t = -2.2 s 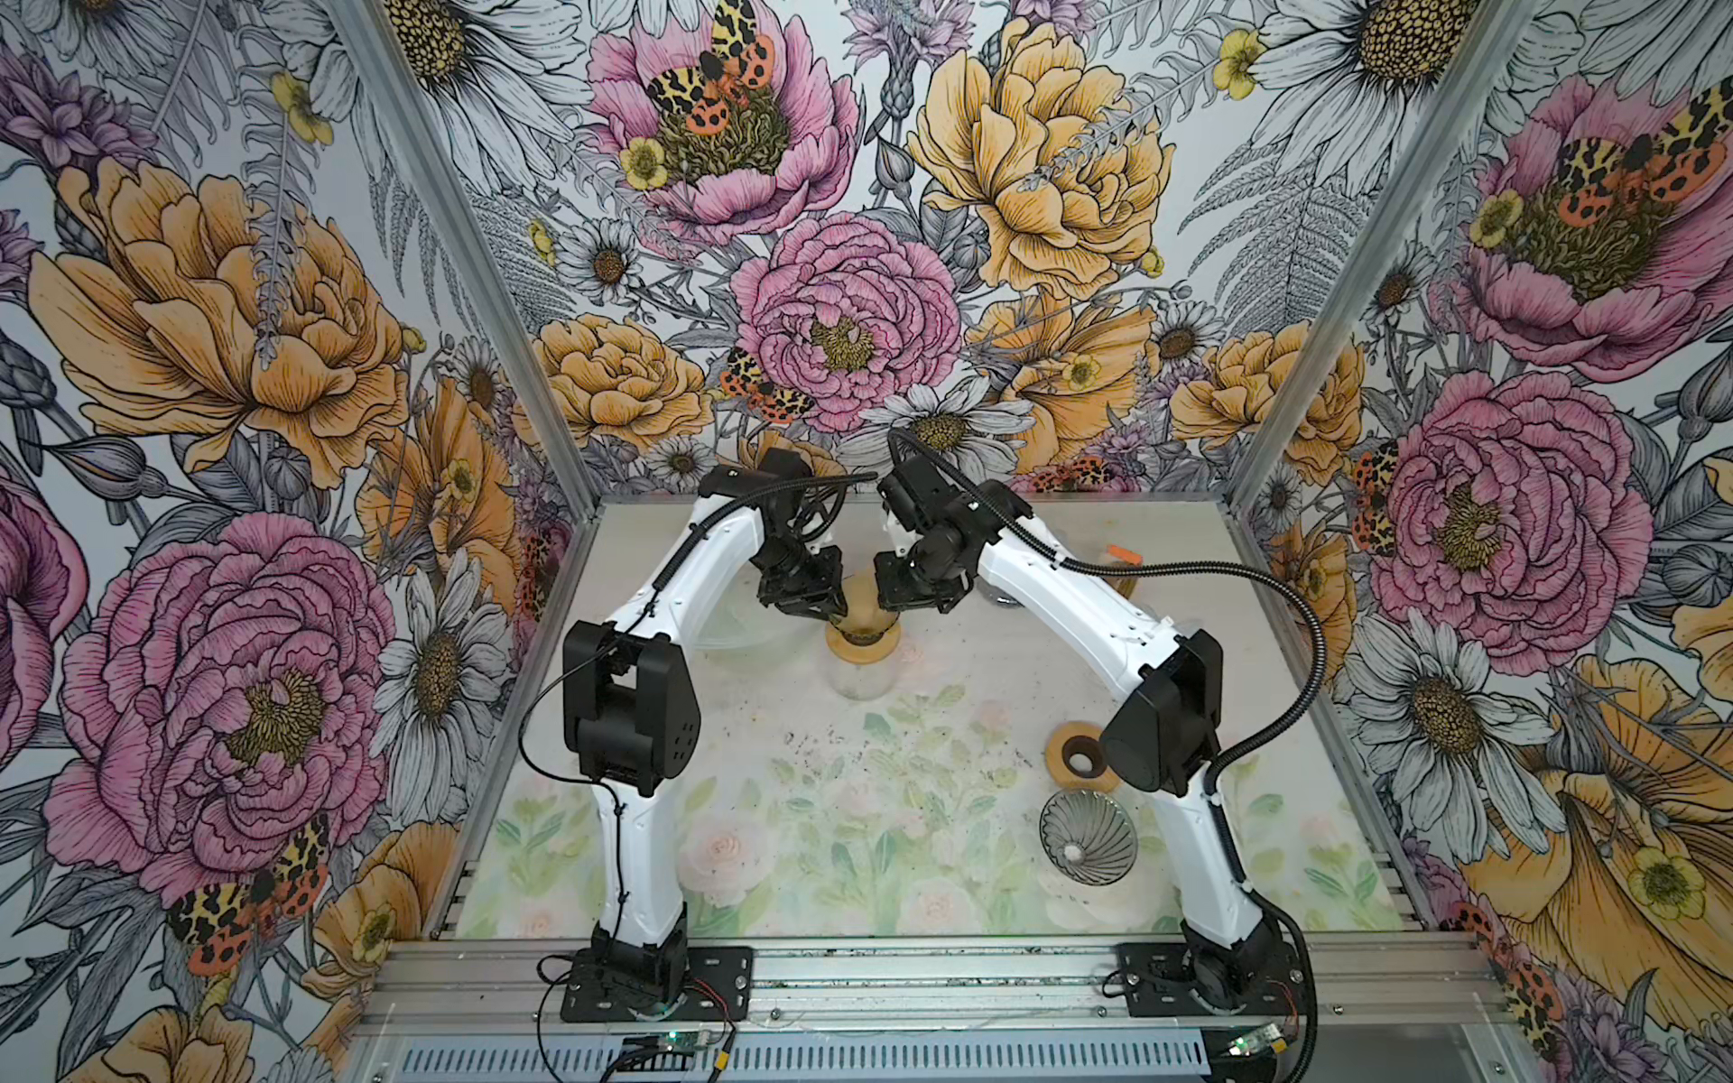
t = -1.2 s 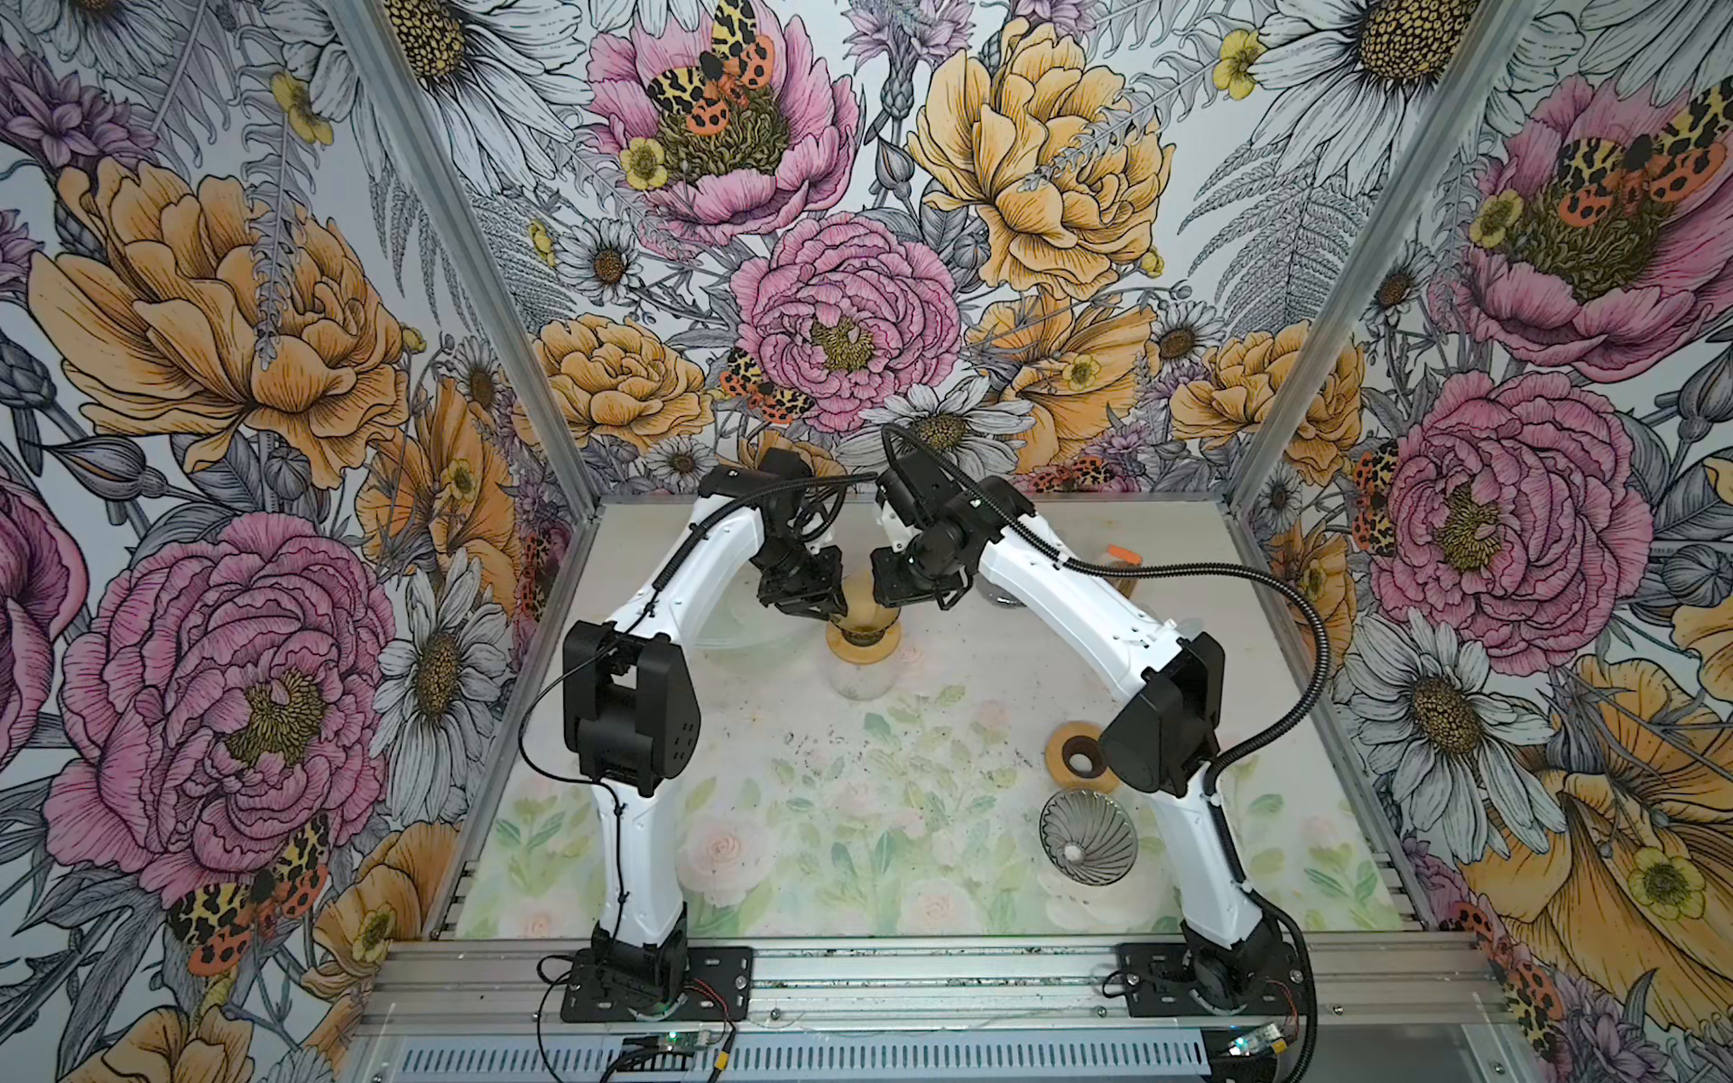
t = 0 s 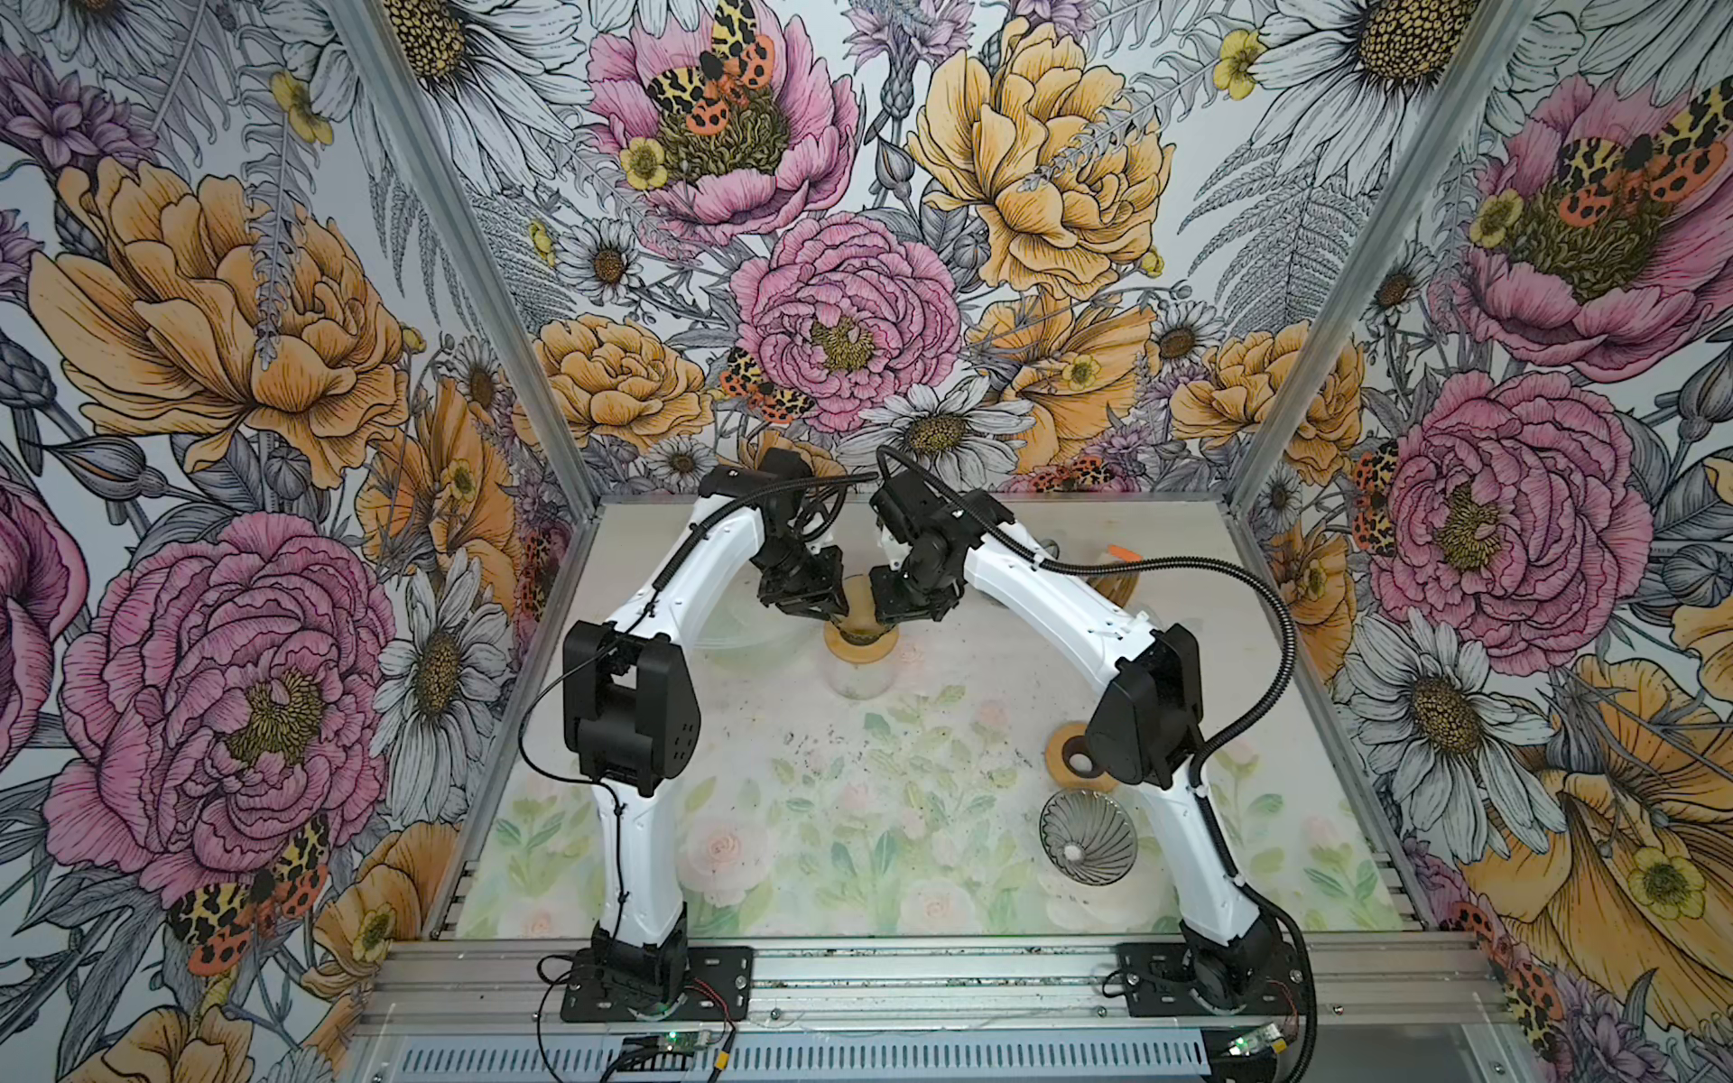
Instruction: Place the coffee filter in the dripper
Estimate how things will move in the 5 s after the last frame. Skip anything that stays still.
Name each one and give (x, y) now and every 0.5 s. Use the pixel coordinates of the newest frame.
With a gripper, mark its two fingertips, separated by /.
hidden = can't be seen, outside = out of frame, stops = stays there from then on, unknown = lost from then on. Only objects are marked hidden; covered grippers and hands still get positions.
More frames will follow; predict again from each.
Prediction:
robot's left gripper: (830, 616)/(846, 612) (819, 612)/(835, 609) (821, 613)/(843, 608) (803, 597)/(831, 587) (806, 595)/(829, 587) (804, 598)/(827, 590) (802, 601)/(825, 593) (800, 597)/(830, 587) (804, 591)/(844, 579) (853, 618)/(909, 608) (880, 605)/(934, 601)
robot's right gripper: (882, 615)/(906, 612) (878, 598)/(902, 595) (876, 591)/(901, 588) (882, 578)/(908, 576) (887, 573)/(911, 573) (884, 584)/(908, 584) (883, 583)/(907, 583) (900, 575)/(925, 574) (973, 591)/(1005, 590) (1029, 579)/(1063, 584) (1043, 559)/(1073, 569)

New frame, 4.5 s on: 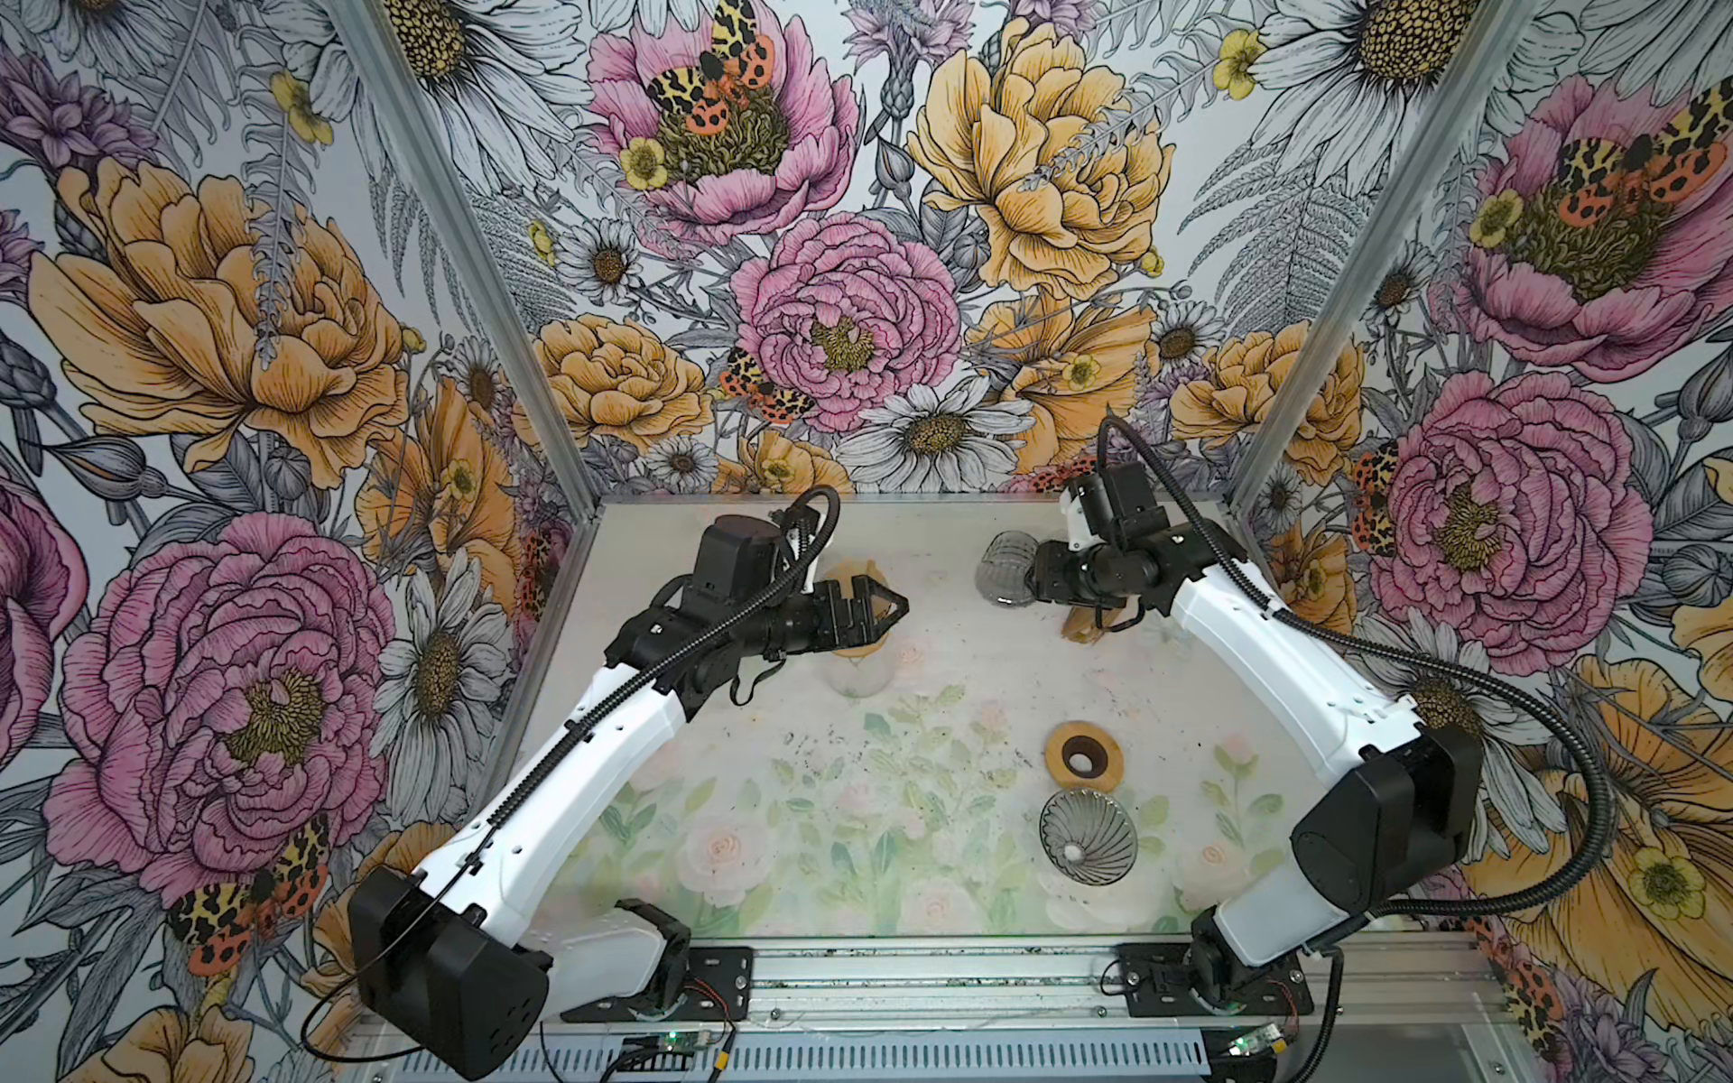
grey glass pitcher: (1010, 569) (1010, 569) (1010, 569) (1010, 569) (1010, 569) (1010, 569) (1009, 569) (1004, 572) (995, 594) (989, 643) (984, 680)
robot's left gripper: (849, 617)/(905, 606) (880, 606)/(933, 603) (886, 598)/(938, 595) (886, 597)/(940, 597) (885, 589)/(939, 589) (887, 585)/(942, 584) (886, 586)/(941, 585) (885, 586)/(941, 585) (886, 588)/(942, 586) (884, 590)/(940, 588) (870, 591)/(927, 591)
robot's right gripper: (1028, 580)/(1062, 585) (1042, 560)/(1071, 570) (1042, 533)/(1067, 544) (1034, 538)/(1056, 549) (1031, 547)/(1050, 557) (1031, 553)/(1046, 560) (1030, 556)/(1040, 561) (1029, 560)/(1036, 563) (1027, 580)/(1031, 581) (1021, 628)/(1024, 628) (1019, 662)/(1022, 662)

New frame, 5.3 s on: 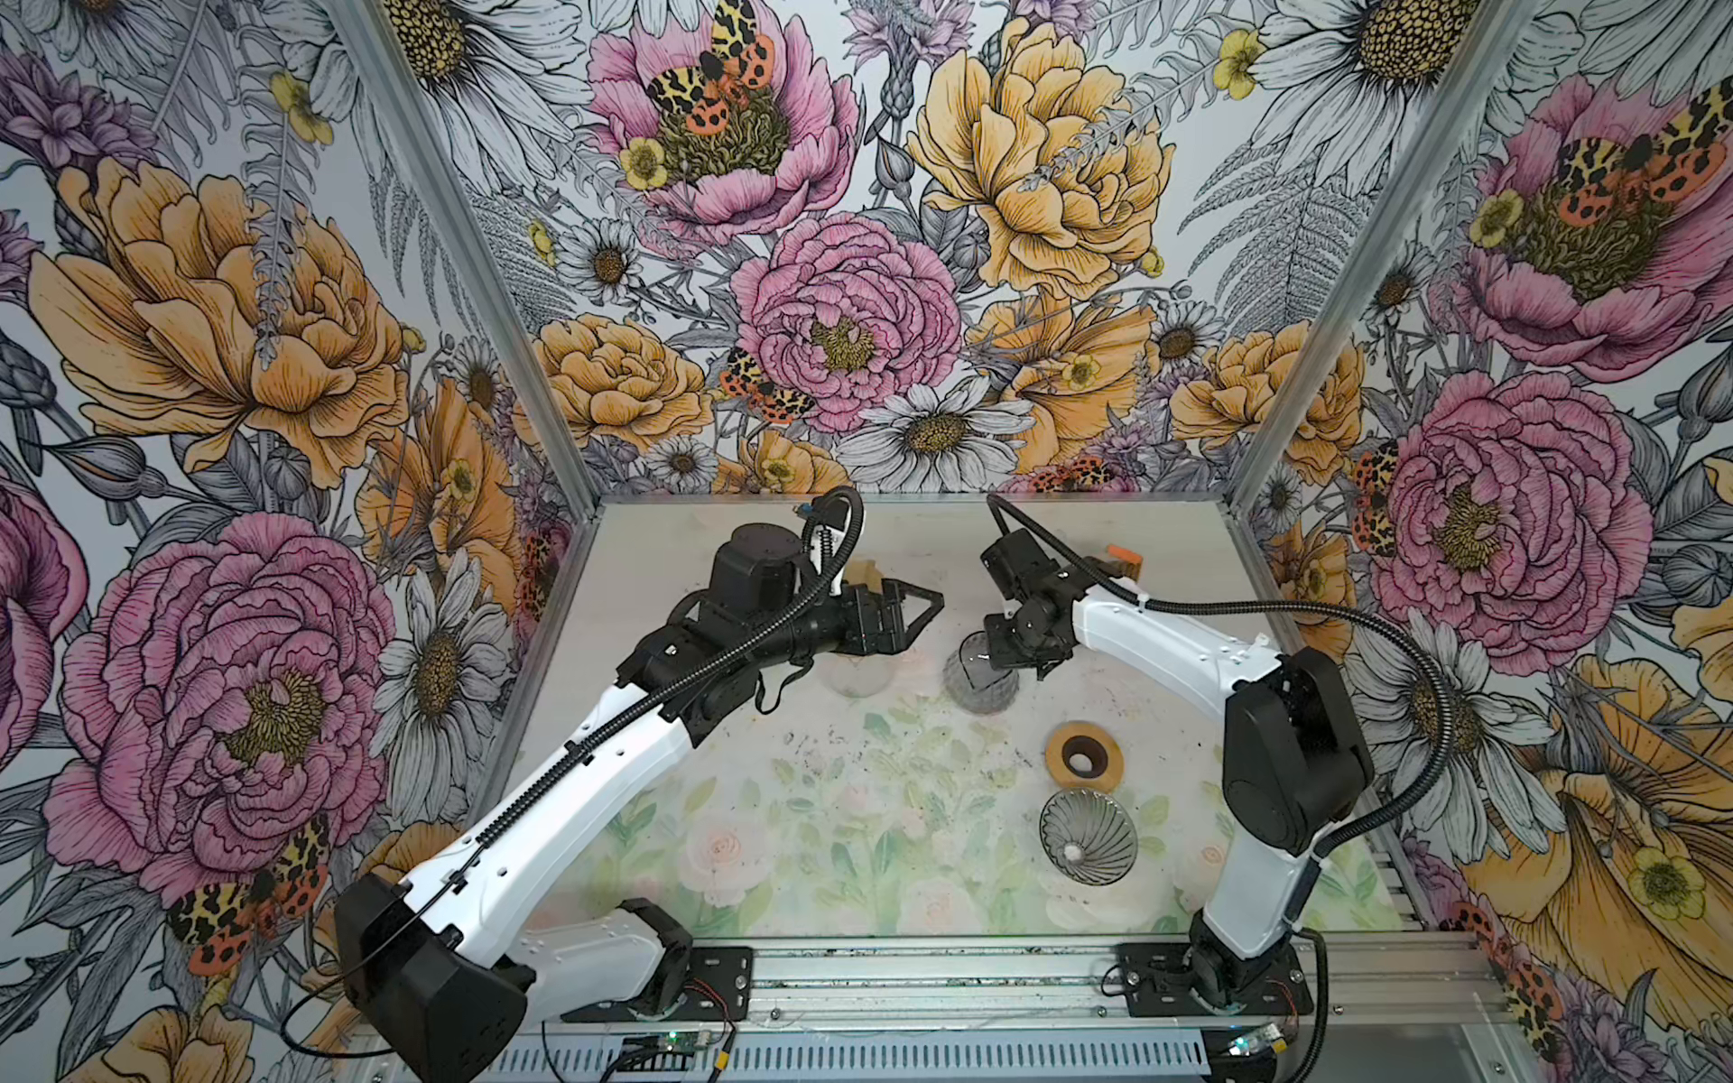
robot's left gripper: (884, 601)/(941, 602) (897, 610)/(953, 609) (907, 611)/(964, 603) (915, 608)/(974, 604) (971, 653)/(1034, 654) (1053, 701)/(1122, 699) (1059, 736)/(1129, 736) stops
robot's right gripper: (1009, 654)/(1013, 654) (1008, 675)/(1012, 674) (1001, 670)/(1023, 669) (1024, 674)/(1063, 678) (1078, 709)/(1127, 733) (1109, 743)/(1141, 777) (1110, 755)/(1135, 789) (1108, 754)/(1132, 786) (1105, 752)/(1127, 782) (1102, 750)/(1118, 774) (1094, 753)/(1104, 766)

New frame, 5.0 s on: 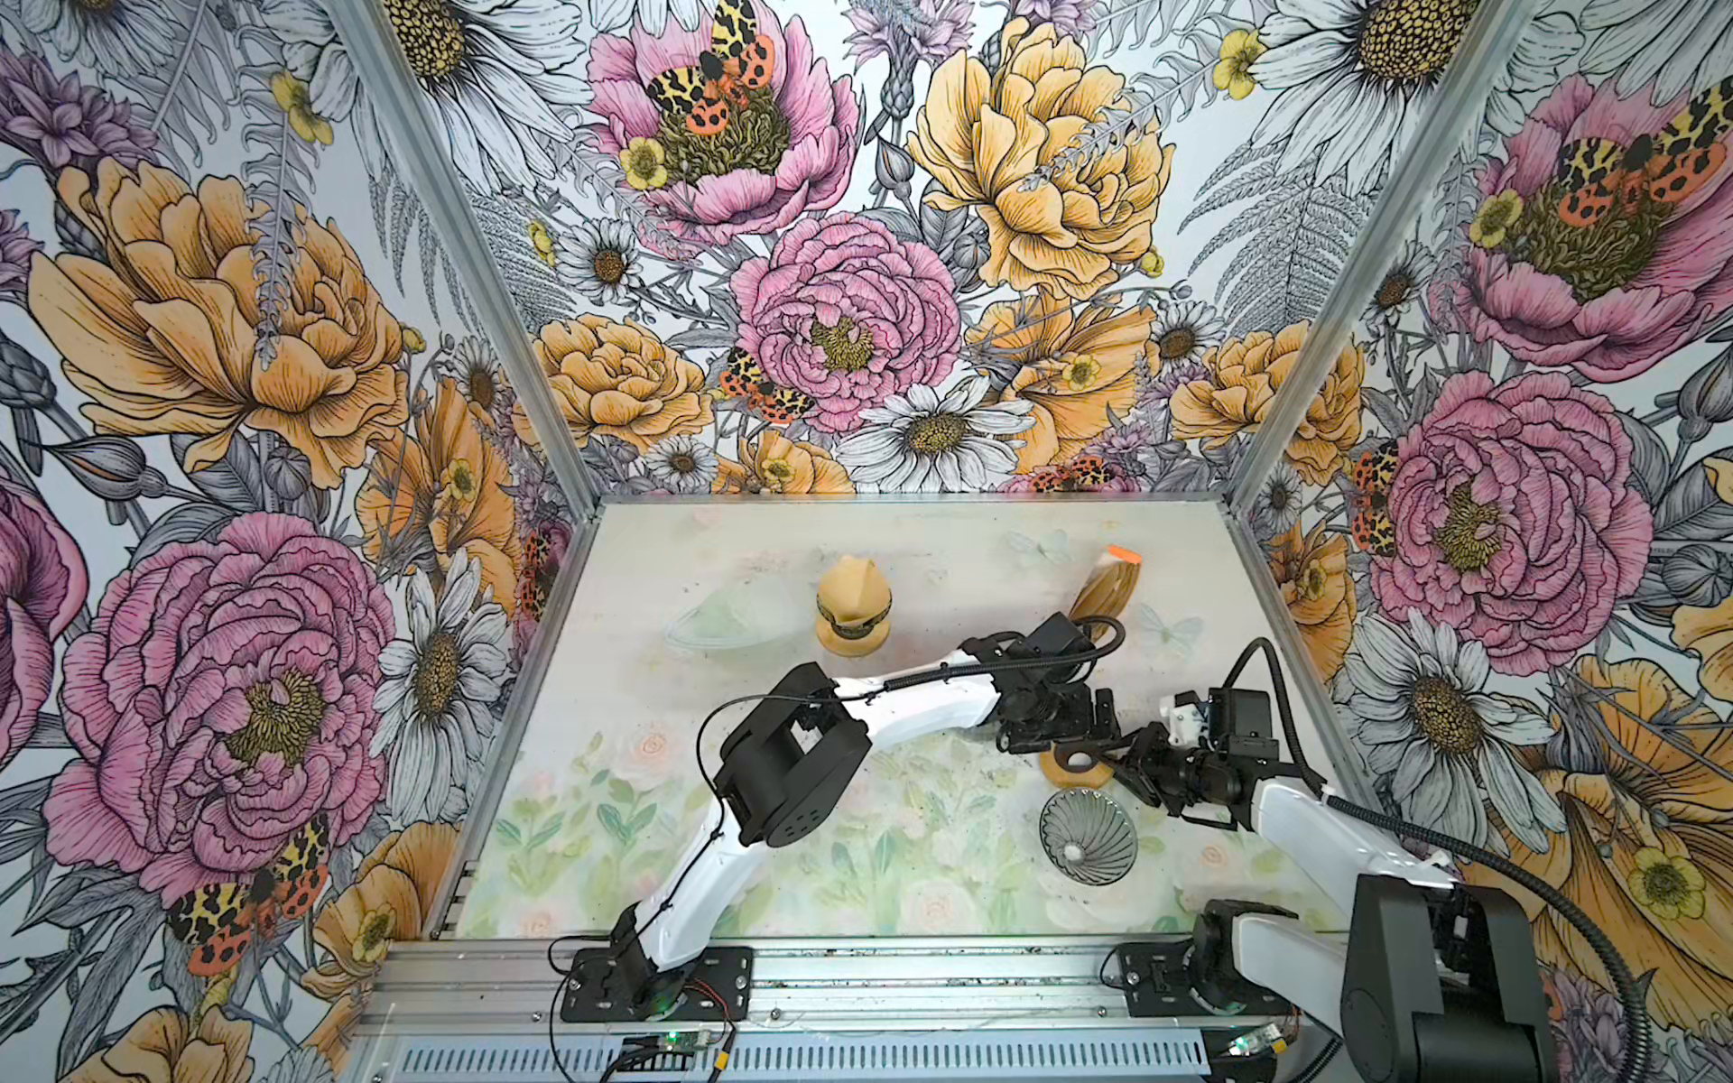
wooden ring holder: (1078, 753) (1075, 747) (1088, 731) (1056, 669) (1026, 648) (1005, 647) (994, 655) (988, 661) stops
robot's left gripper: (1053, 746)/(1120, 737) (1054, 742)/(1120, 731) (1074, 678)/(1143, 671) (1026, 612)/(1092, 611) (950, 602)/(1011, 599) (939, 627)/(1000, 620) (930, 639)/(991, 620) (933, 641)/(995, 622) (933, 630)/(995, 616) (941, 629)/(1005, 620) (942, 650)/(1007, 640)
robot's right gripper: (1094, 753)/(1104, 766) (1094, 745)/(1100, 753) (1107, 726)/(1112, 732) (1086, 641)/(1091, 646) (1044, 638)/(1049, 642) (1026, 631)/(1031, 635) (1014, 640)/(1018, 645) (1007, 648)/(1012, 653) stops

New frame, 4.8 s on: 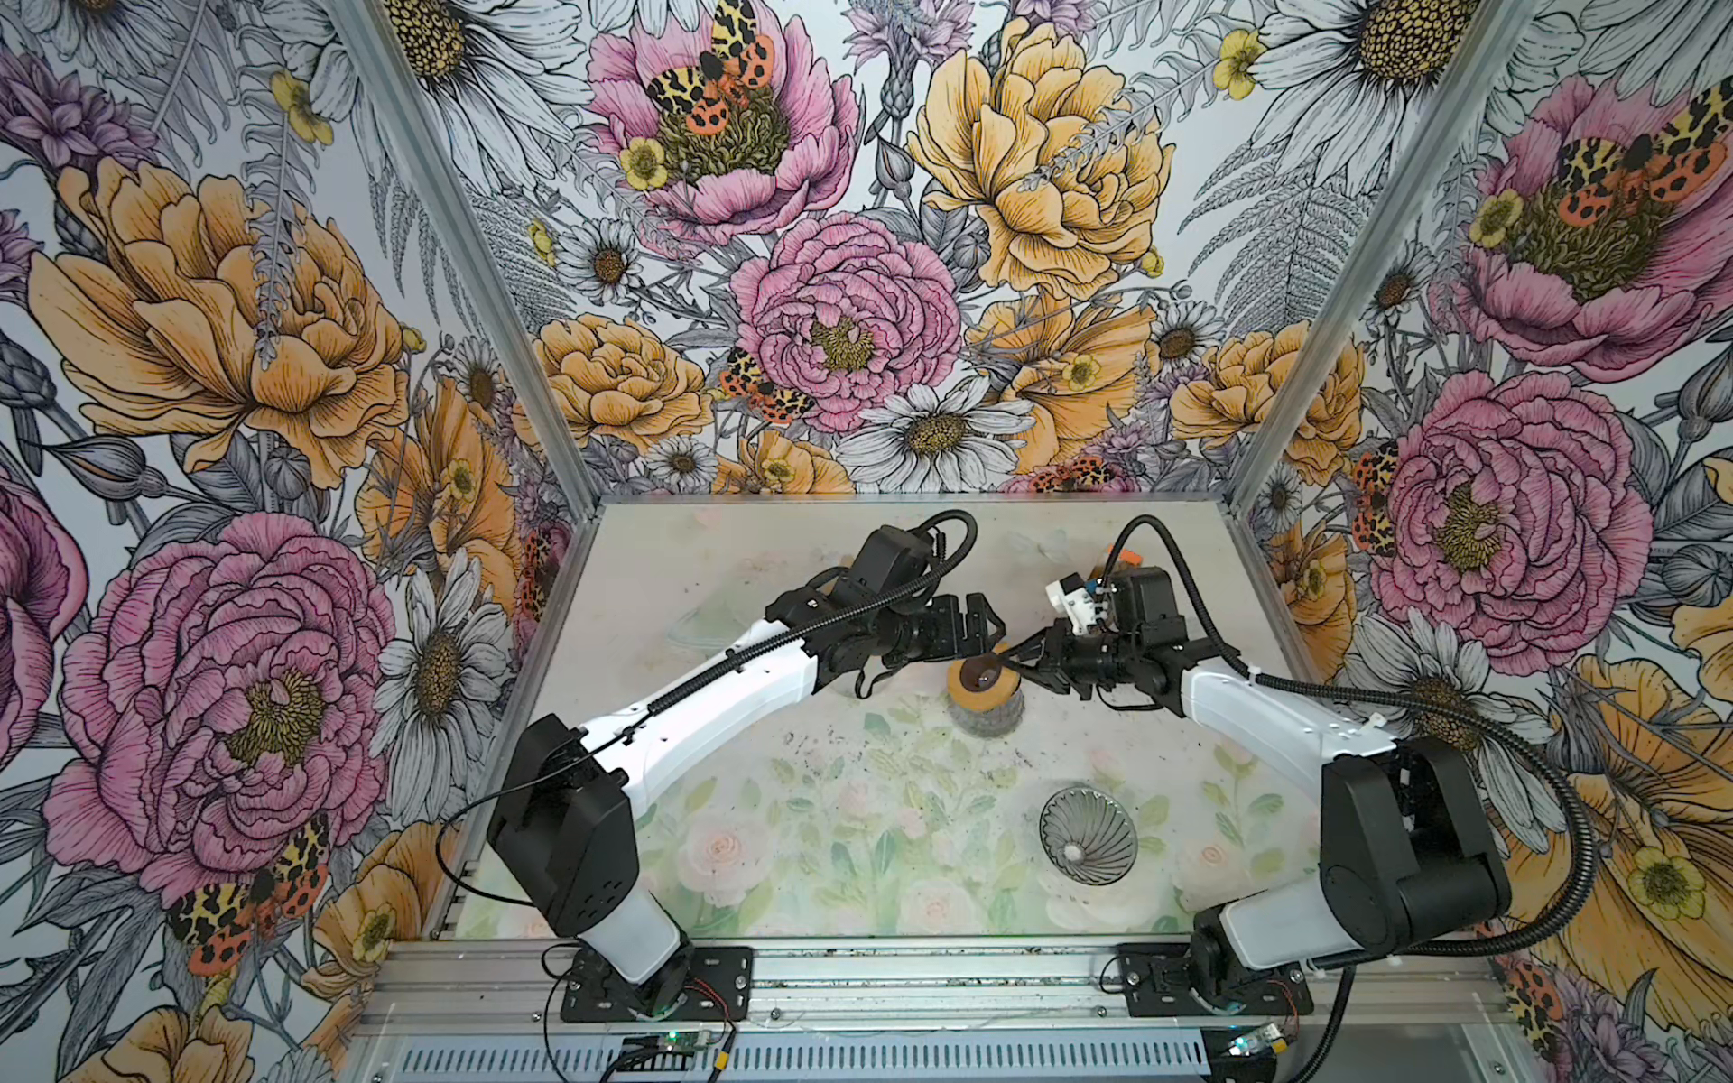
robot's left gripper: (939, 642)/(1003, 631) (950, 668)/(1016, 659) (955, 661)/(1021, 650) (951, 660)/(1017, 649) (934, 666)/(999, 653) (942, 667)/(1006, 654) (952, 666)/(1016, 652) (959, 663)/(1023, 650) (939, 651)/(1005, 641) (953, 682)/(1018, 681) (1003, 741)/(1069, 750)
robot's right gripper: (1000, 660)/(1005, 664) (1005, 655)/(1009, 659) (1019, 651)/(1029, 663) (1030, 657)/(1049, 674) (1017, 675)/(1045, 694) (1008, 670)/(1033, 689) (1006, 666)/(1025, 682) (1005, 663)/(1022, 678) (1011, 666)/(1035, 685) (1049, 701)/(1080, 716) (1085, 760)/(1121, 777)

